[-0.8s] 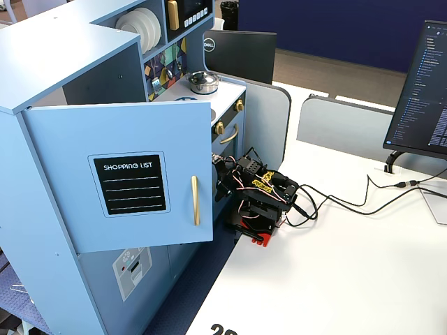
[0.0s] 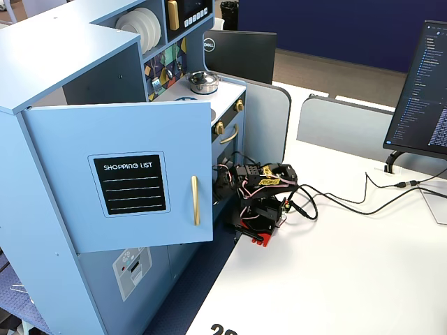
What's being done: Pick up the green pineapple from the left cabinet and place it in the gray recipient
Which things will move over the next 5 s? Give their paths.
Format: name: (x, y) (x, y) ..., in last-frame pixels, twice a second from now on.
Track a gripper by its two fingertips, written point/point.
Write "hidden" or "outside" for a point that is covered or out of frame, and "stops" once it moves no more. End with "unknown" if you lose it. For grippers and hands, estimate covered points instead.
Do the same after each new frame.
green toy pineapple: hidden hidden hidden hidden hidden hidden (184, 106) (163, 107) hidden hidden hidden
black robot gripper: (203, 211)/(198, 207) (180, 200)/(175, 191) (159, 197)/(155, 182) (143, 186)/(142, 174) (158, 160)/(159, 149) (174, 135)/(177, 125) (180, 114)/(186, 106) (159, 117)/(166, 105) (179, 127)/(186, 115) (200, 185)/(198, 178) (215, 202)/(210, 198)

